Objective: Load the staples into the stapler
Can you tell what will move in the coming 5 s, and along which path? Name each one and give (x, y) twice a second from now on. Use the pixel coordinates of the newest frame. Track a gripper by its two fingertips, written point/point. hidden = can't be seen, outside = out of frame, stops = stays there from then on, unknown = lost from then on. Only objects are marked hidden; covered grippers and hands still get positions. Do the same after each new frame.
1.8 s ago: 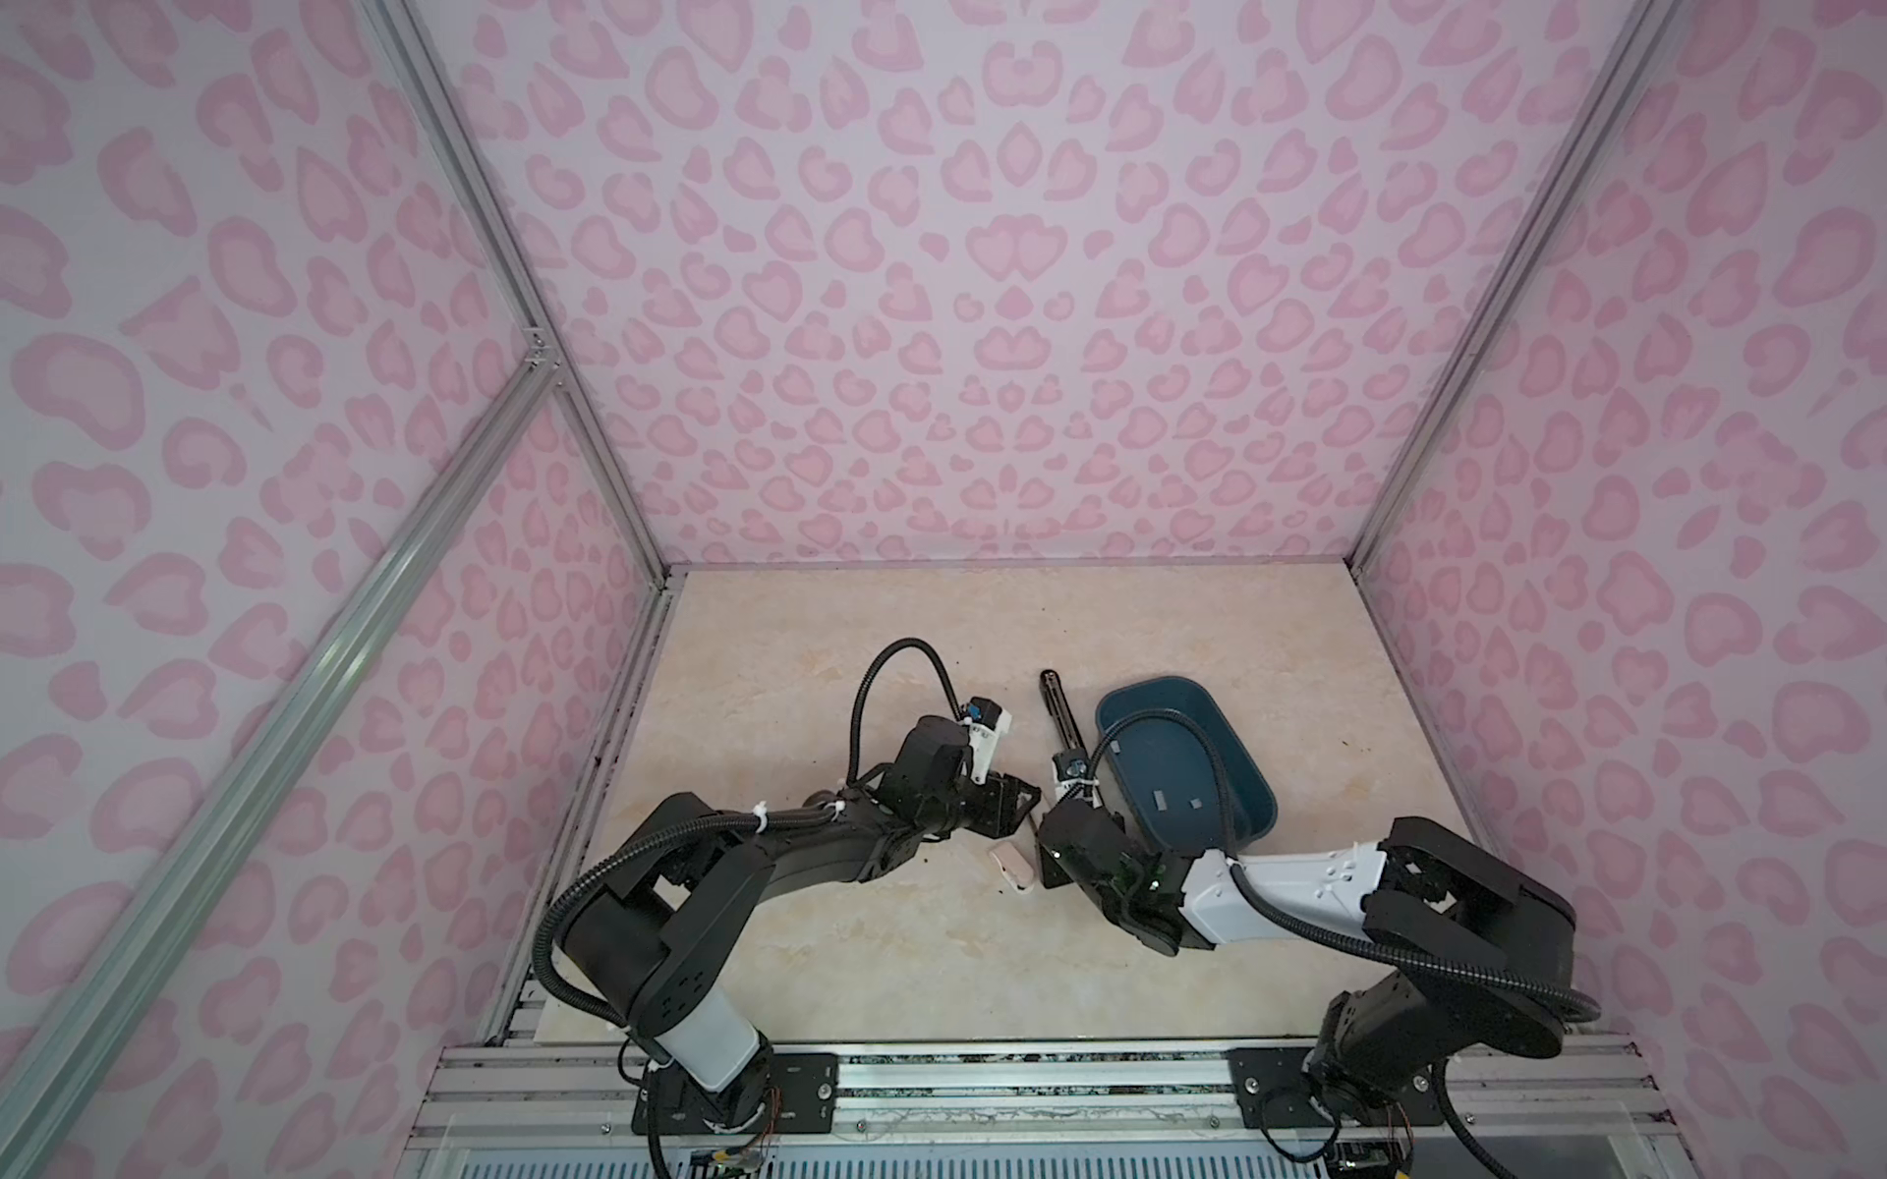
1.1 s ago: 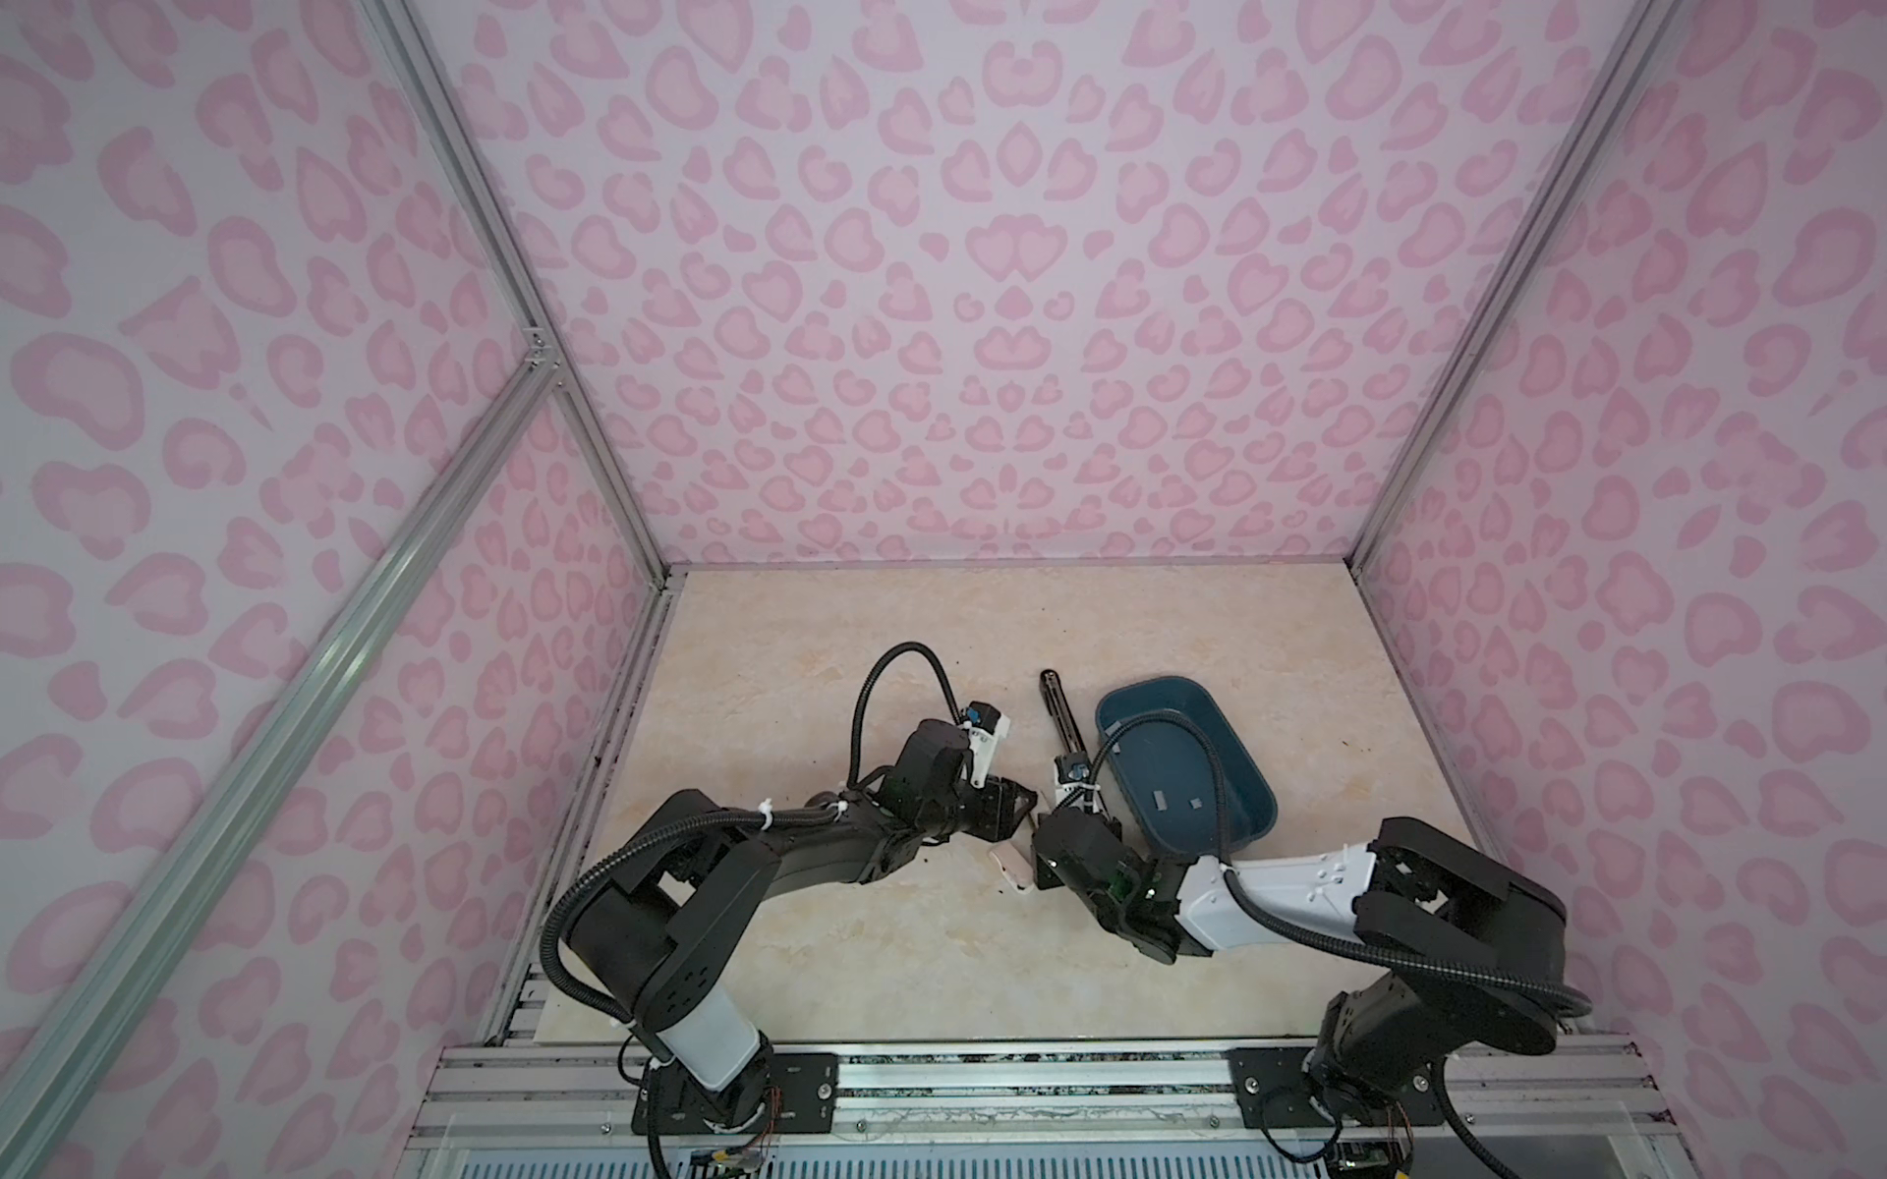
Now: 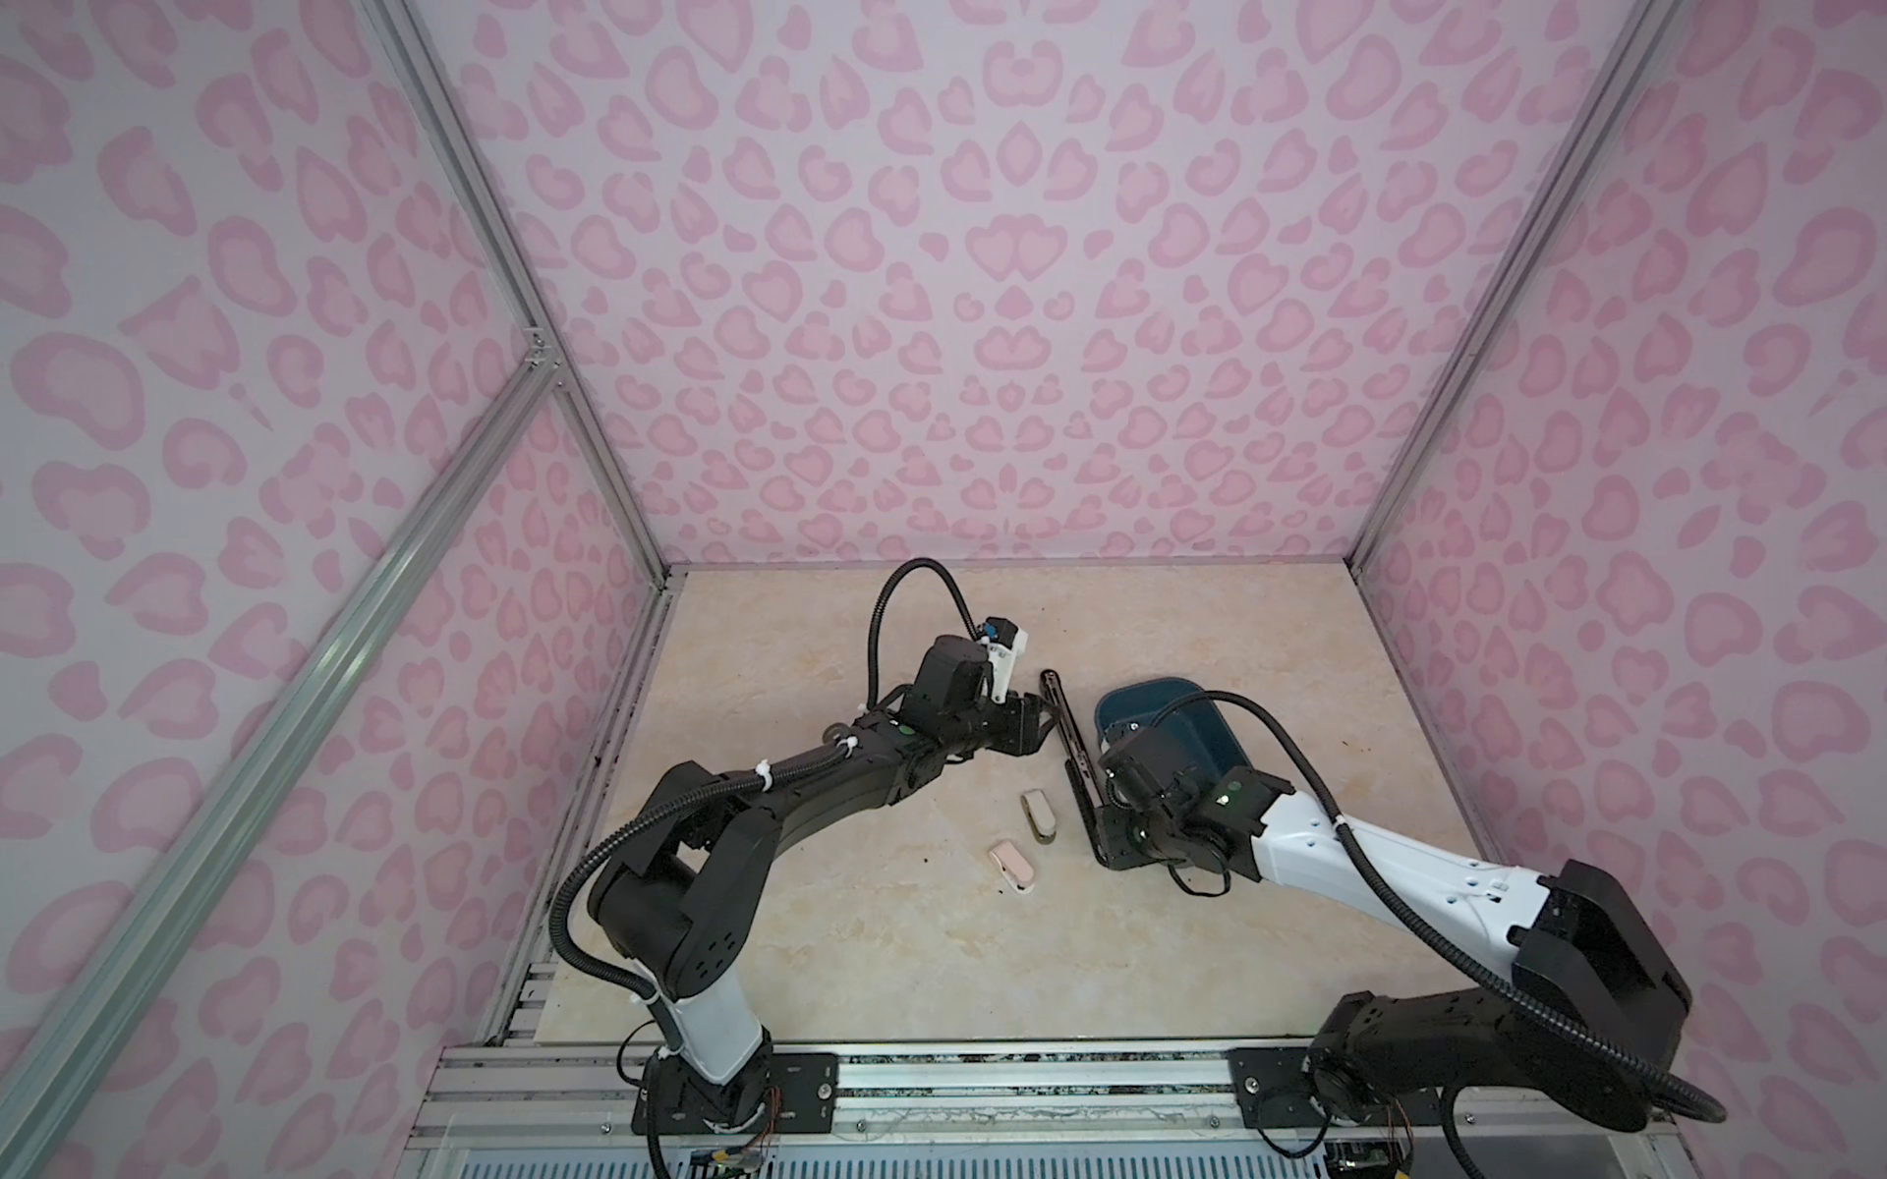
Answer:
robot's left gripper: (1029, 706)/(1062, 714) (1027, 703)/(1060, 710) (1028, 700)/(1061, 708) (1024, 696)/(1057, 702) (1015, 698)/(1046, 703) (1017, 705)/(1048, 709) (1019, 709)/(1050, 712) (1022, 726)/(1054, 720) (1038, 718)/(1070, 707) (1047, 685)/(1076, 678) (1055, 726)/(1086, 734)
robot's right gripper: (1098, 836)/(1133, 828) (1098, 851)/(1133, 840) (1105, 870)/(1155, 855) (1082, 849)/(1131, 839) (1093, 845)/(1122, 839) (1086, 831)/(1112, 825) (1088, 829)/(1098, 827) stops

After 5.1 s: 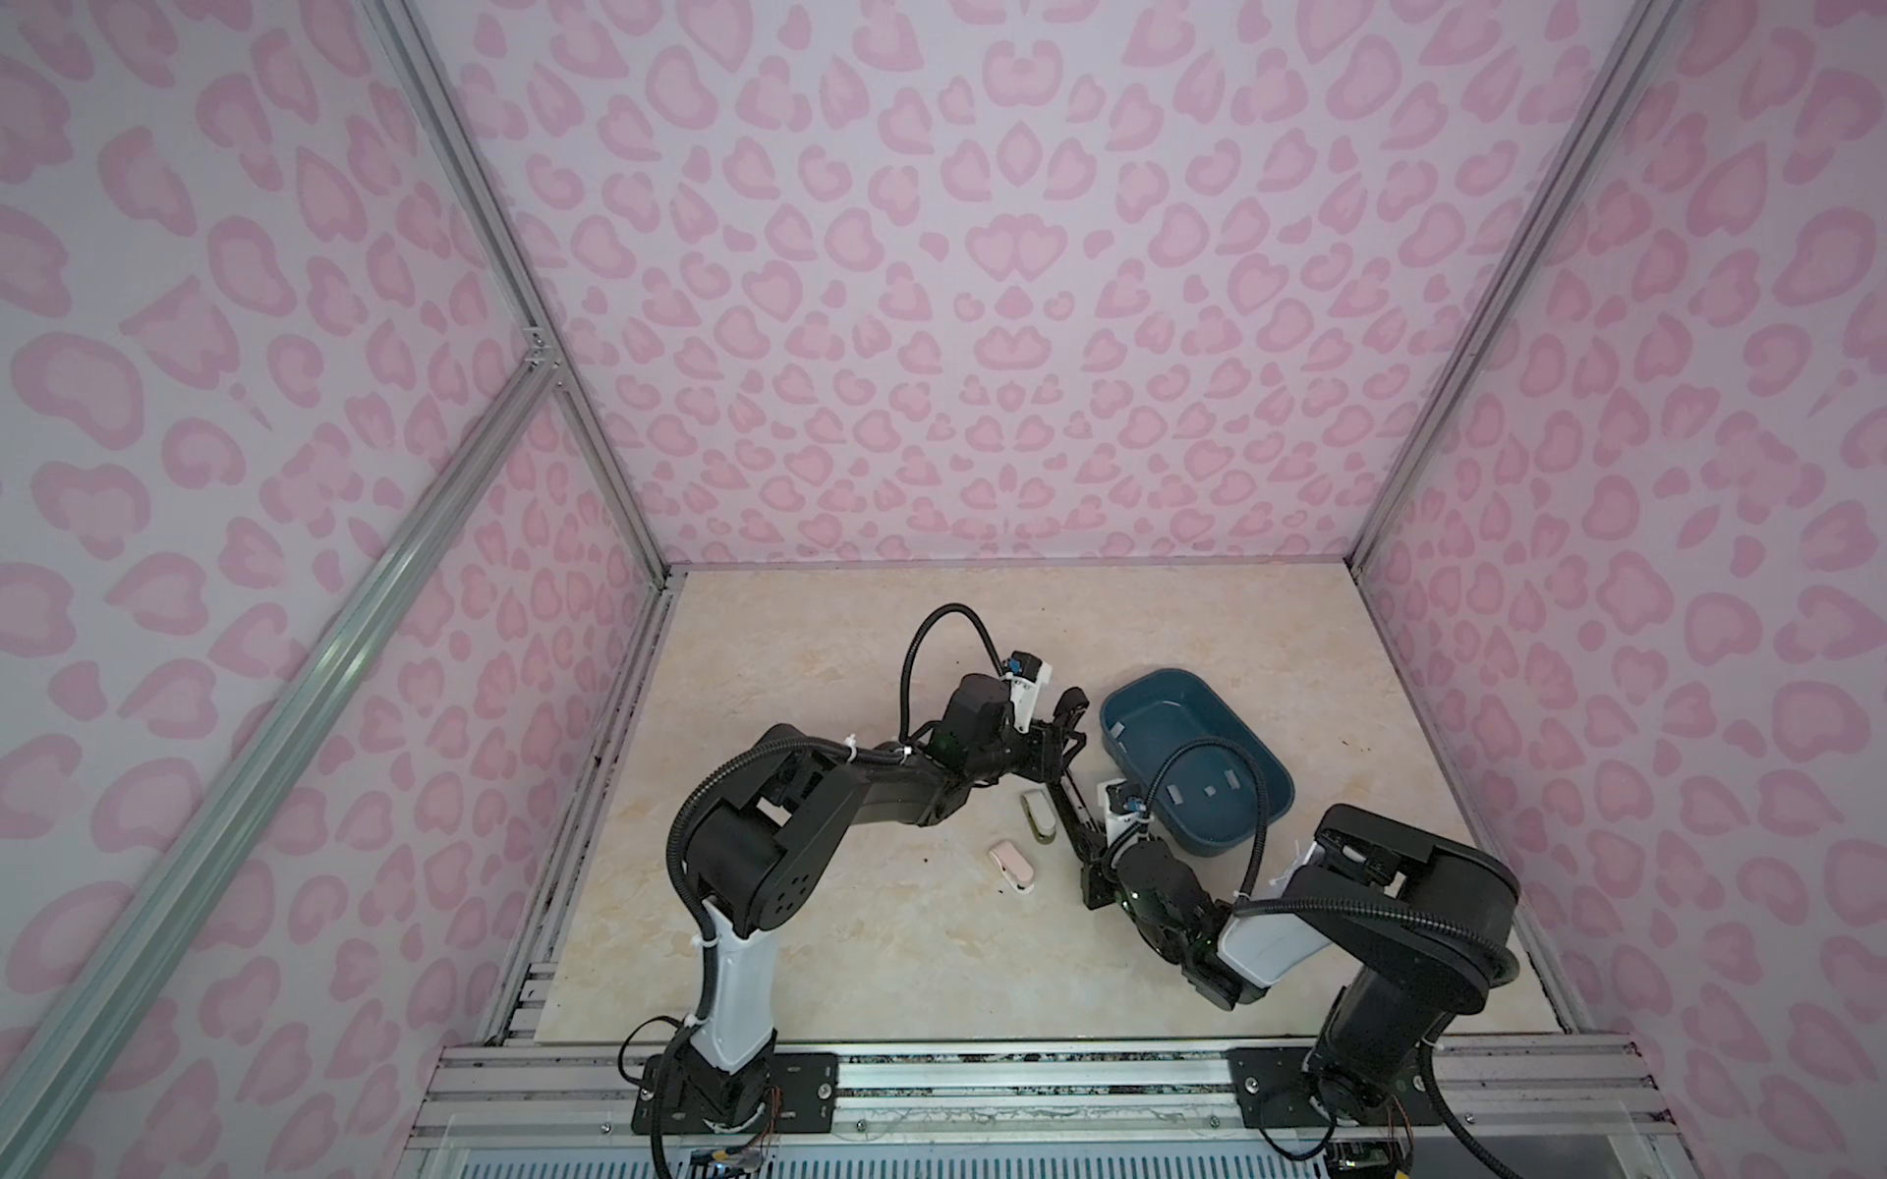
robot's left gripper: (1056, 732)/(1088, 742) (1049, 750)/(1092, 770) (1049, 757)/(1095, 785) (1058, 758)/(1102, 790) (1055, 762)/(1098, 798) (1051, 726)/(1092, 753) (1049, 715)/(1086, 731) (1052, 741)/(1087, 756) (1051, 724)/(1088, 739) (854, 644)/(921, 640) (675, 744)/(740, 724)
robot's right gripper: (1081, 828)/(1089, 826) (1085, 831)/(1092, 829) (1089, 833)/(1096, 830) (1091, 831)/(1099, 829) (1086, 833)/(1104, 827) (1101, 779)/(1107, 778) (1096, 780)/(1103, 780) (1096, 785)/(1102, 785) (1080, 761)/(1110, 761) (1294, 683)/(1359, 718) (1285, 712)/(1356, 735)

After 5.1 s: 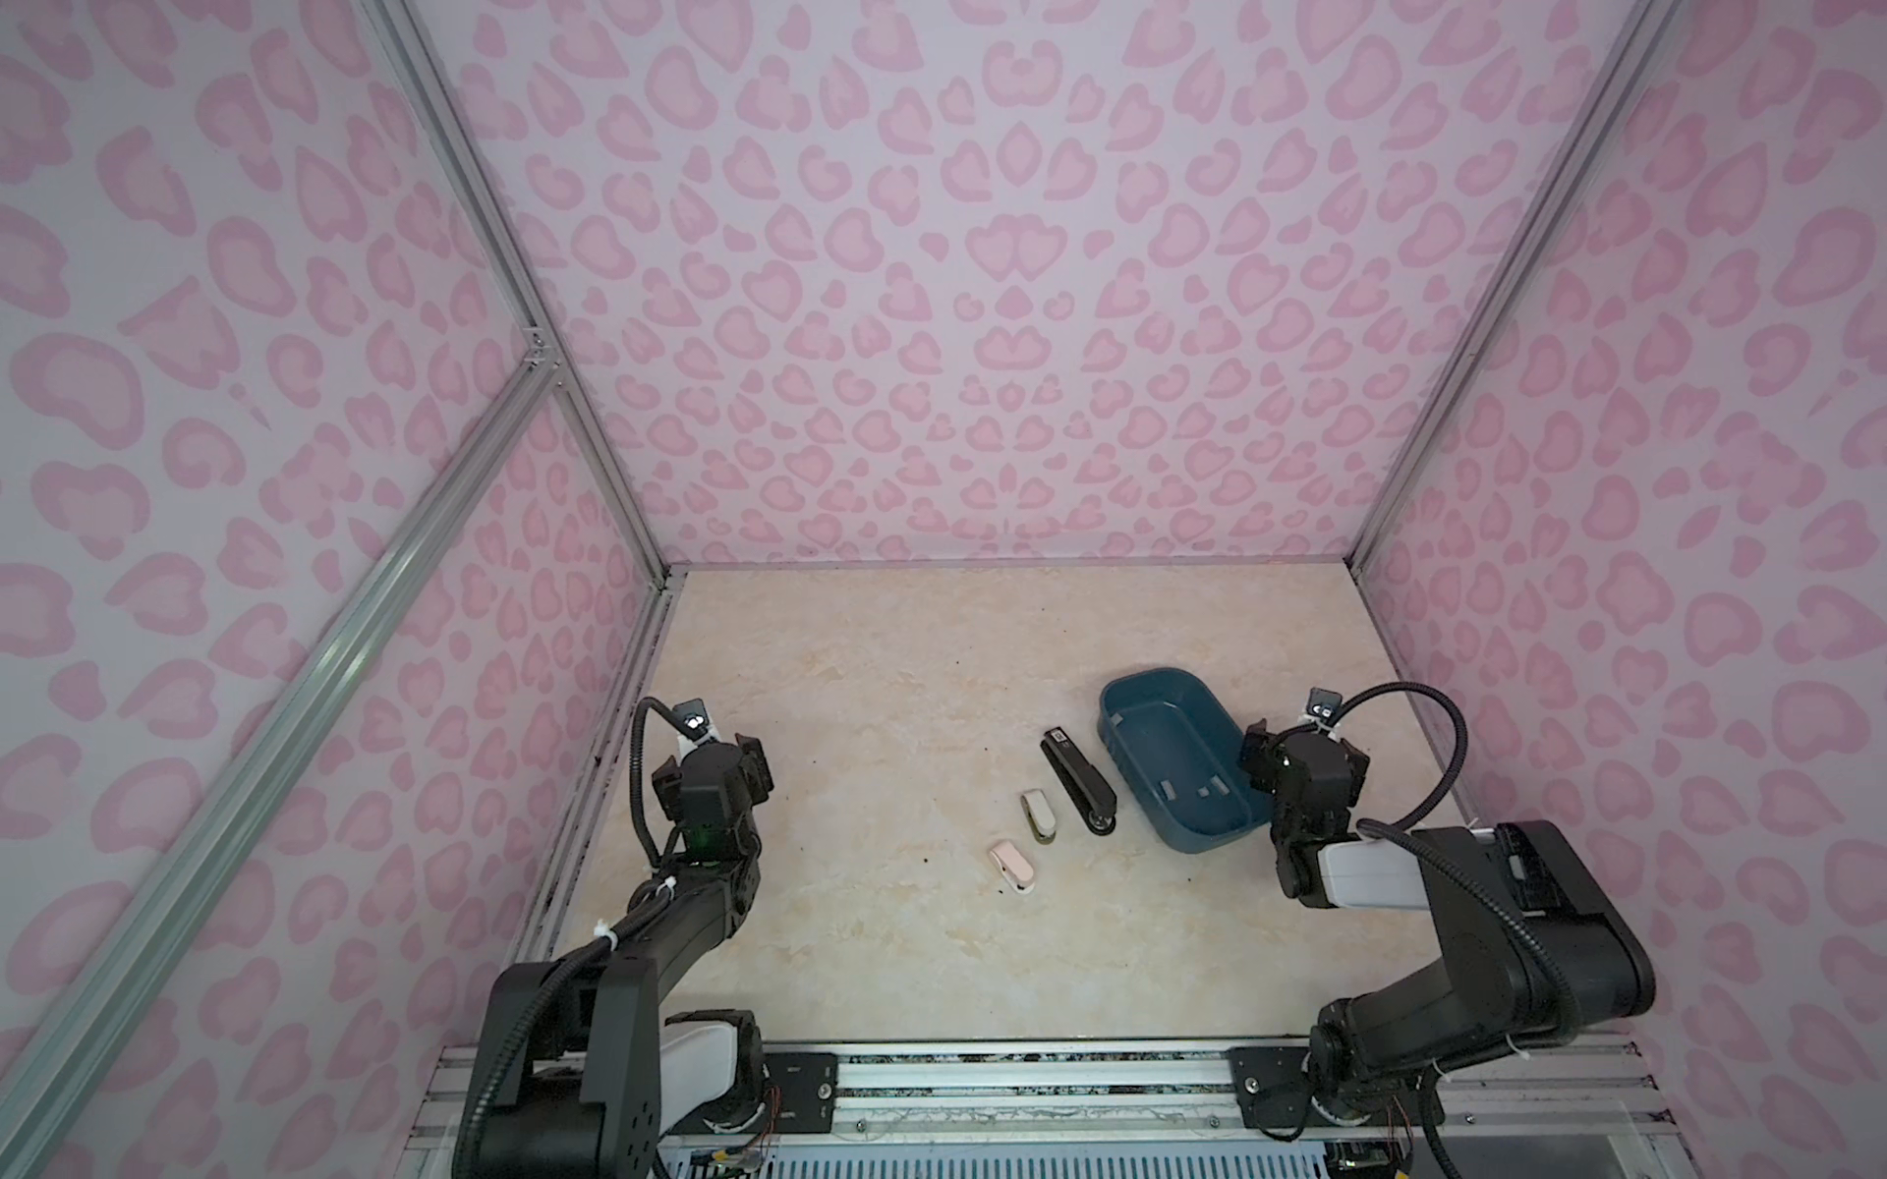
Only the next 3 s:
robot's left gripper: (677, 758)/(738, 739) (711, 734)/(785, 720) stops

